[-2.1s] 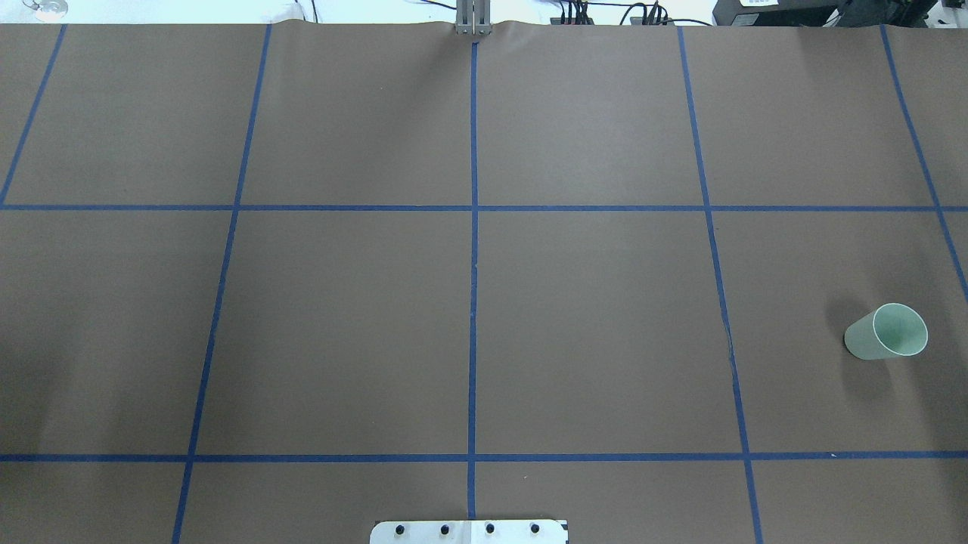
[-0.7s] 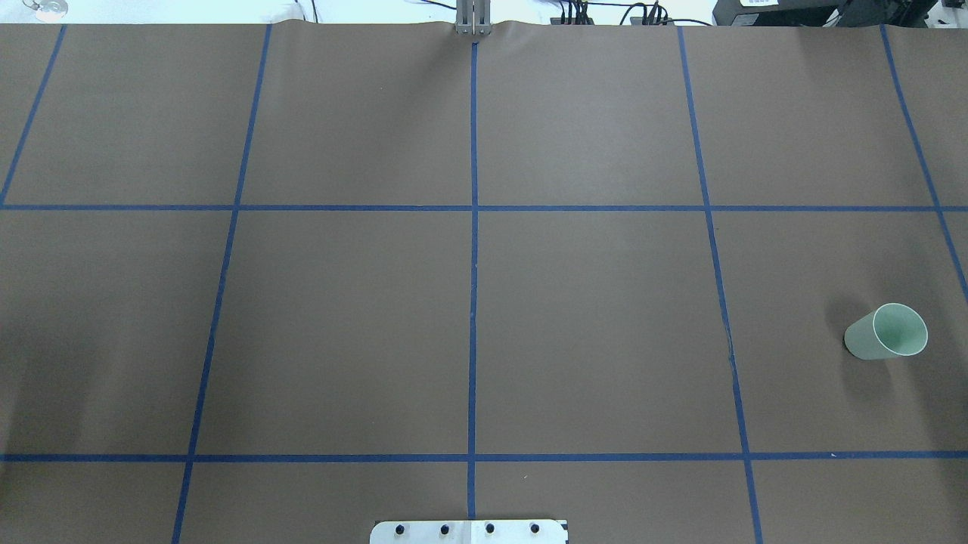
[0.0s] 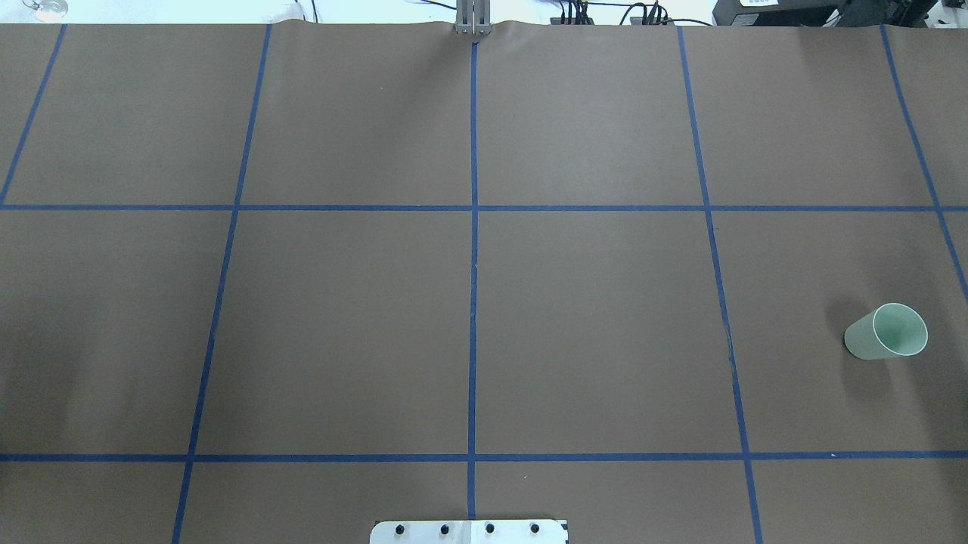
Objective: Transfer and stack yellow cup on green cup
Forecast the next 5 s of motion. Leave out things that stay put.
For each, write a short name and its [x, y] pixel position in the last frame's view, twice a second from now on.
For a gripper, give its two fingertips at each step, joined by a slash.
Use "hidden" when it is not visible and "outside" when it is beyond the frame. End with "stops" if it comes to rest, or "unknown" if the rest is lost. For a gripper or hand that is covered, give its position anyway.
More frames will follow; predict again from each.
yellow cup: hidden hidden hidden hidden hidden hidden hidden [171, 143] [278, 148] [350, 139] [373, 157]
robot's left gripper: outside outside outside outside outside outside [3, 135]/[25, 166] [200, 138]/[210, 174] [308, 147]/[316, 186] [358, 123]/[367, 165] [378, 139]/[386, 184]
robot's right gripper: outside outside outside outside outside outside outside outside [933, 139]/outside [735, 126]/[787, 135] [601, 139]/[661, 150]

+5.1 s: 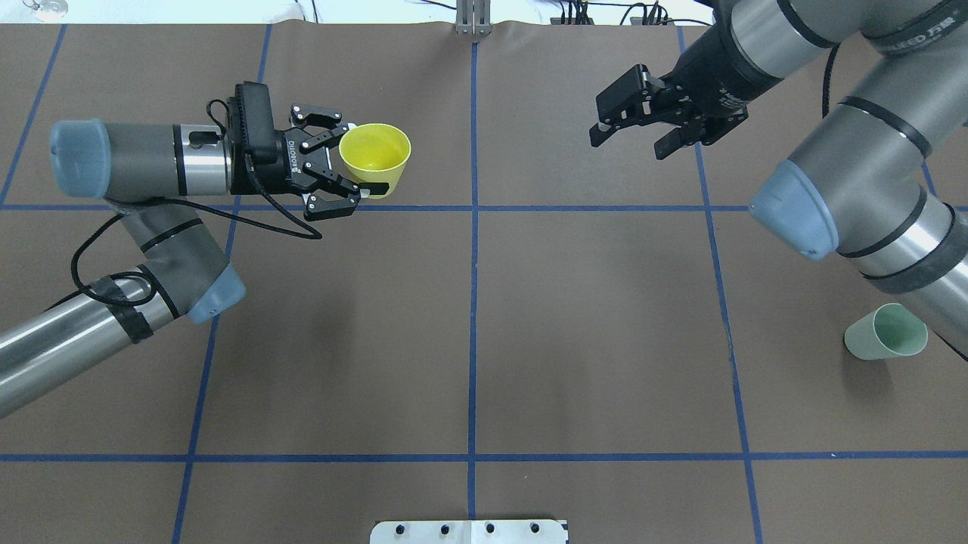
yellow cup: [375, 159] [415, 193] [448, 208] [458, 205] [461, 206] [457, 211] [457, 211] [457, 210] [455, 213] [461, 215] [540, 160]
robot's left gripper: [382, 144]/[390, 188] [419, 179]/[430, 223] [449, 192]/[462, 237] [462, 186]/[475, 233] [462, 187]/[475, 235] [457, 193]/[470, 240] [457, 193]/[470, 240] [459, 192]/[472, 240] [456, 196]/[469, 244] [439, 195]/[456, 258] [434, 187]/[454, 249]
robot's right gripper: [591, 139]/[652, 151] [505, 140]/[573, 154] [448, 168]/[518, 179] [442, 182]/[511, 190] [451, 183]/[519, 190] [454, 190]/[523, 196] [459, 212]/[522, 215] [461, 223]/[511, 225] [476, 223]/[485, 223] [504, 203]/[507, 203] [558, 167]/[561, 167]

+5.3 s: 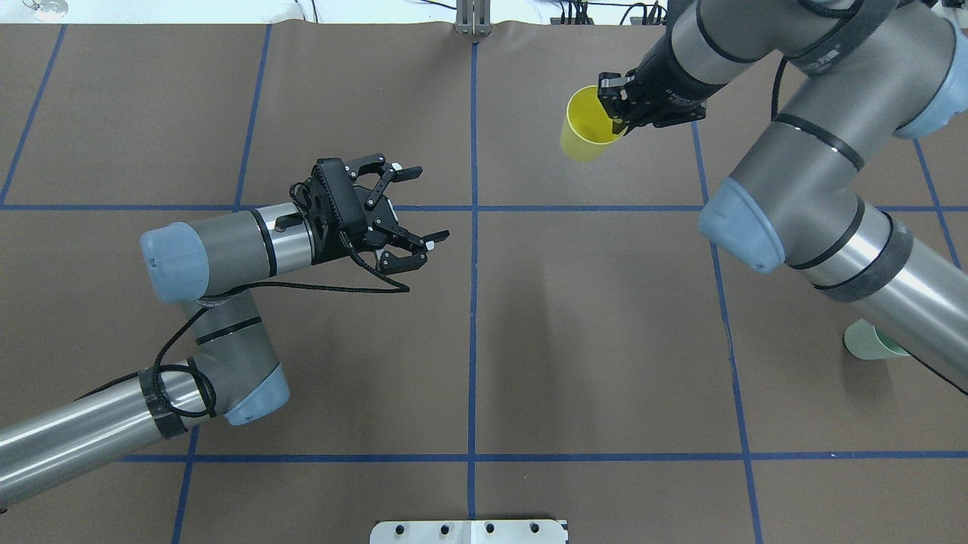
yellow cup: [593, 122] [681, 117] [768, 112] [856, 106] [918, 130] [945, 166] [940, 210] [936, 287] [932, 315] stops
robot's left gripper: [423, 174]/[448, 232] [385, 151]/[415, 201] [271, 116]/[309, 161] [127, 108]/[174, 148] outside/[2, 131] outside outside stops
robot's right gripper: [618, 126]/[621, 127] [700, 91]/[703, 92] [780, 79]/[783, 79] [888, 97]/[891, 97] outside outside outside outside outside [965, 315]/[966, 315] [964, 313]/[966, 312]

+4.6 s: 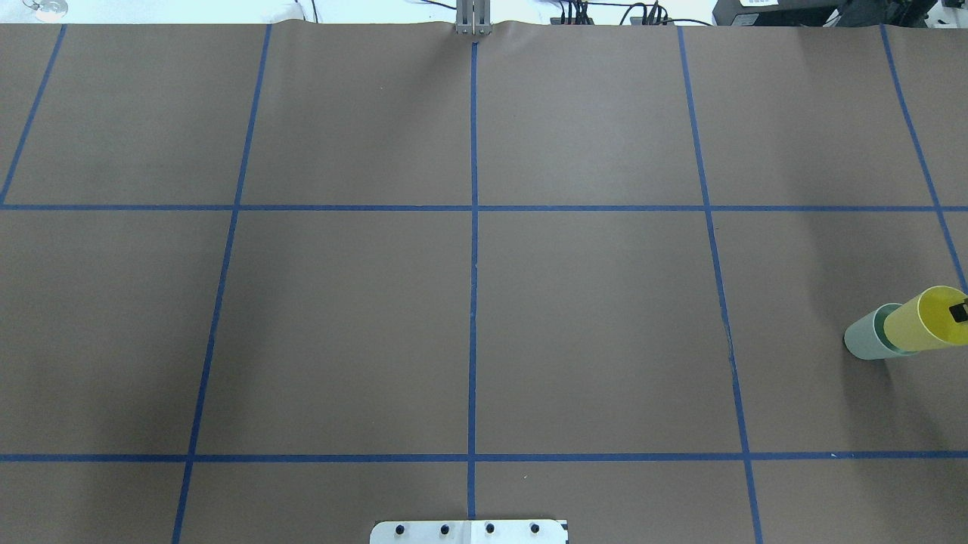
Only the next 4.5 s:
yellow cup: [927, 319] [924, 316] [909, 326] [898, 330] stops
robot's right gripper: [965, 315]/[966, 314] [962, 311]/[964, 310] [952, 305]/[956, 304] [936, 300]/outside outside outside outside stops

